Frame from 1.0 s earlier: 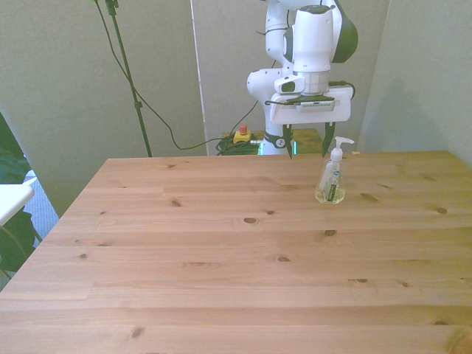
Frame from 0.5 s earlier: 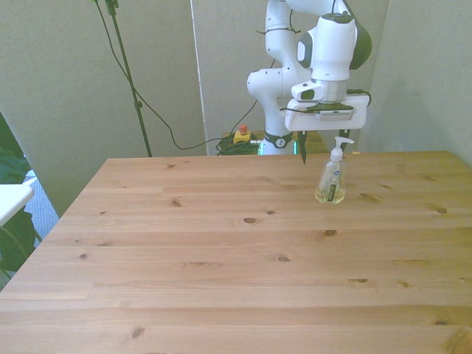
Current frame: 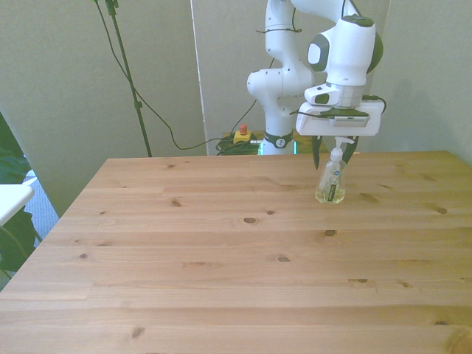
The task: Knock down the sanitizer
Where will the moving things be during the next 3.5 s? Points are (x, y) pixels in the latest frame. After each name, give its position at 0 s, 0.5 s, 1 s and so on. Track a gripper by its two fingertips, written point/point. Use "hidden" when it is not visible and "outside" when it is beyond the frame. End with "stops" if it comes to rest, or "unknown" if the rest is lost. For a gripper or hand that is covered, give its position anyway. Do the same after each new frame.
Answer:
clear sanitizer pump bottle: (332, 178) (332, 178) (334, 187) (332, 227) stops
robot gripper: (317, 170)/(343, 170) (328, 172)/(343, 173) (334, 179)/(339, 180) (336, 192)/(339, 192) (336, 204)/(338, 204) (335, 199)/(342, 199) (325, 185)/(346, 186) (319, 175)/(347, 177)

